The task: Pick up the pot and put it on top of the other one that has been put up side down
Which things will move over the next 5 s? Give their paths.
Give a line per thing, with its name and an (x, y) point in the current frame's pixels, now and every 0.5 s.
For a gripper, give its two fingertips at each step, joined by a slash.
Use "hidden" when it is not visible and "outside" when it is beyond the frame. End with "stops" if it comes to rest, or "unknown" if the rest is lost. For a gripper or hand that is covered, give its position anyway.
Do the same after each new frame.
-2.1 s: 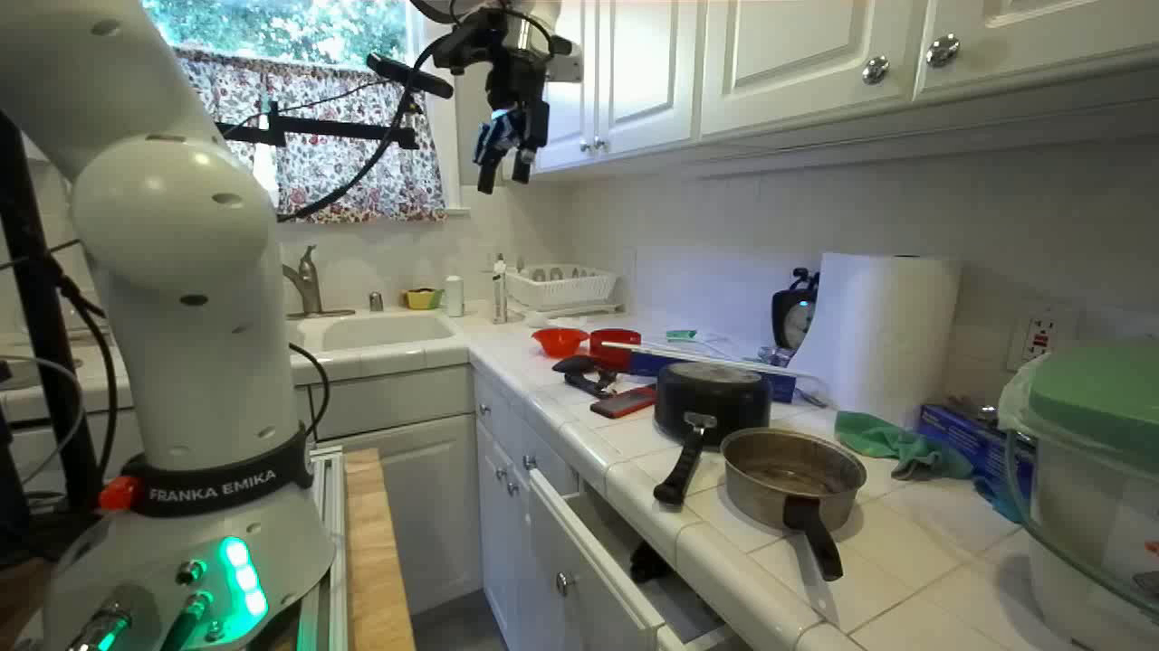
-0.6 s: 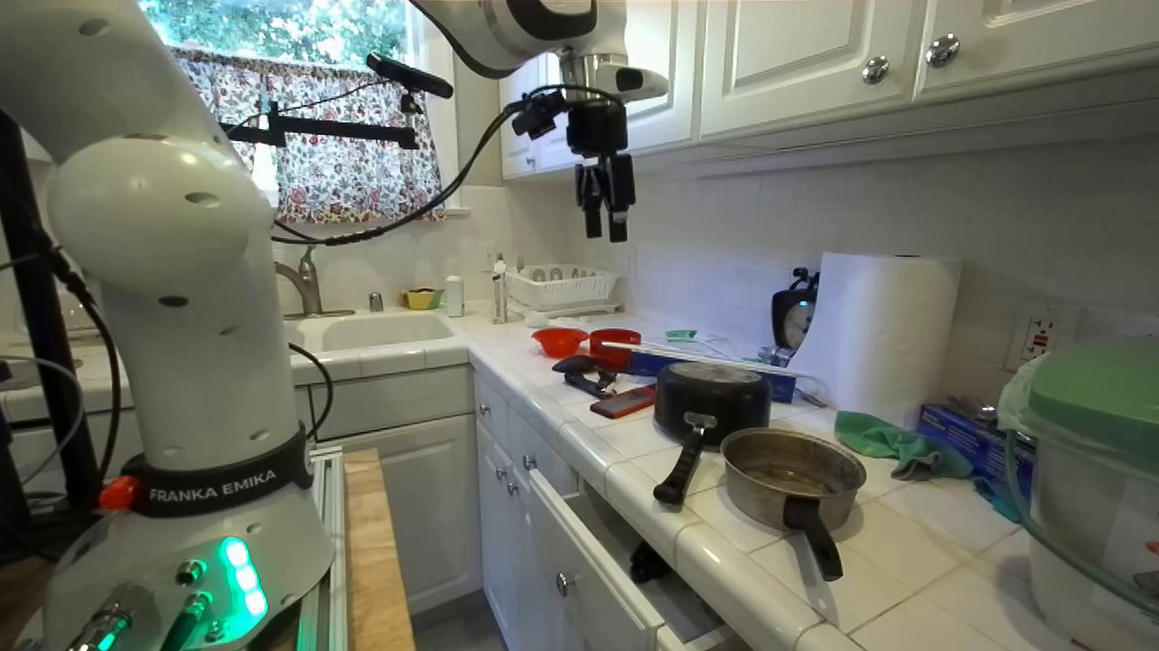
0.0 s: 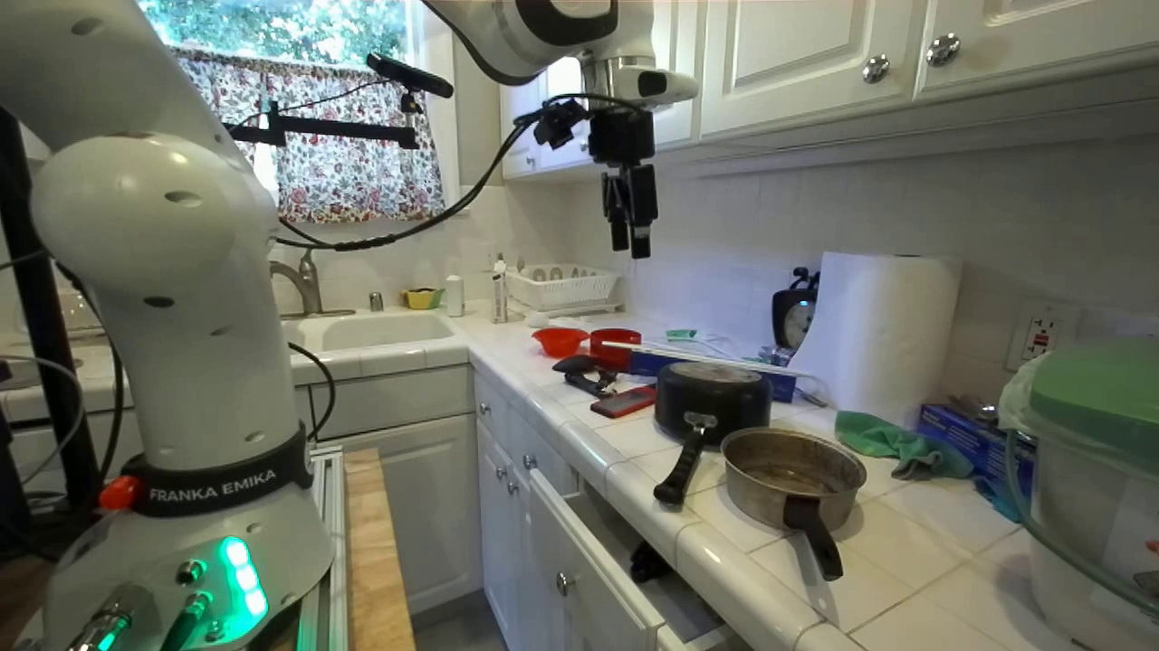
gripper: (643, 258)/(624, 251) (662, 301)/(665, 295) (684, 351)/(687, 336) (698, 373)/(698, 354) (697, 396)/(706, 375) (710, 450)/(723, 423) (732, 474)/(747, 444) (739, 497)/(754, 467) (752, 515)/(760, 498) (770, 511)/(771, 509) (781, 498)/(783, 495)

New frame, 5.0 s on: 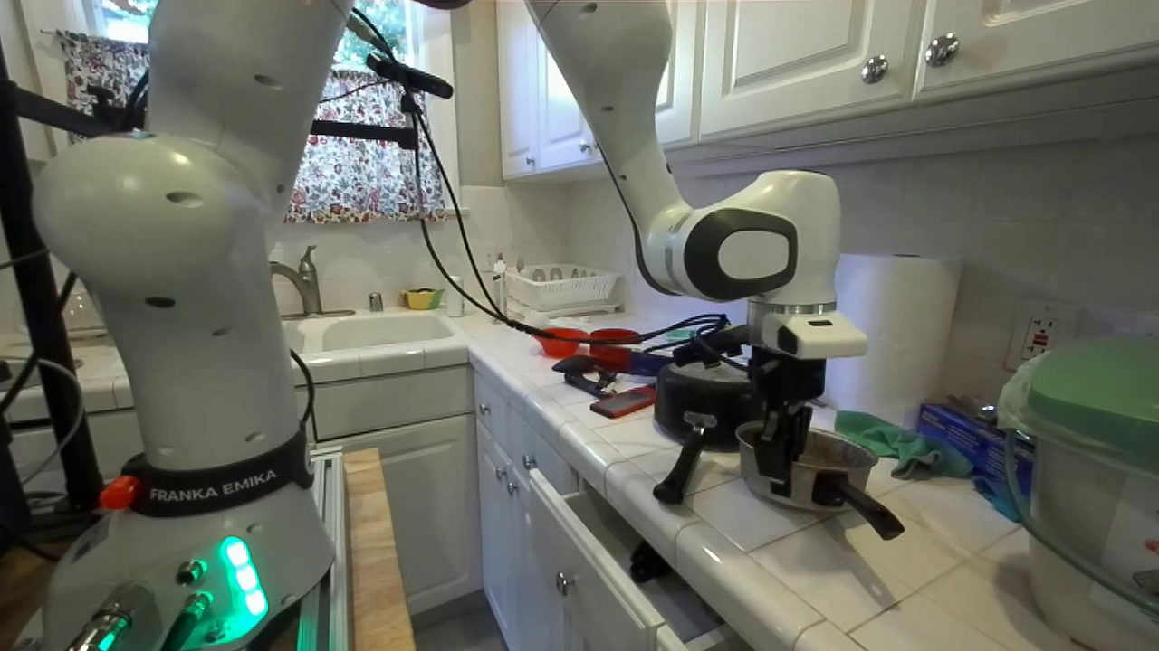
silver pot with black handle: (811, 472) (821, 423) (818, 387) (773, 354) (742, 350) (728, 352) stops
gripper: (781, 498)/(783, 495) (793, 452)/(795, 450) (798, 413)/(799, 411) (756, 380)/(757, 378) (725, 372)/(725, 370) (715, 374)/(716, 373) (710, 376)/(711, 374) (710, 374)/(710, 371) (714, 370)/(715, 359) (718, 353)/(718, 335) (715, 332)/(707, 317)

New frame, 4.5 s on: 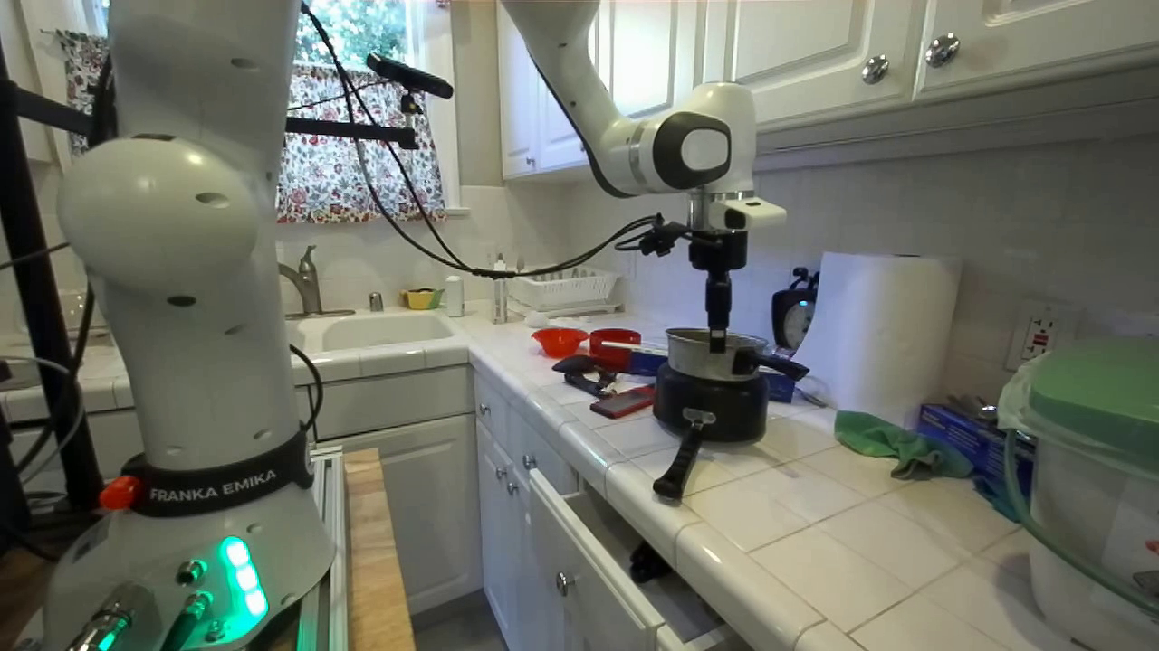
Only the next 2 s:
gripper: (718, 352)/(718, 334) (716, 331)/(707, 316) (723, 308)/(706, 297) (716, 293)/(697, 282) unknown

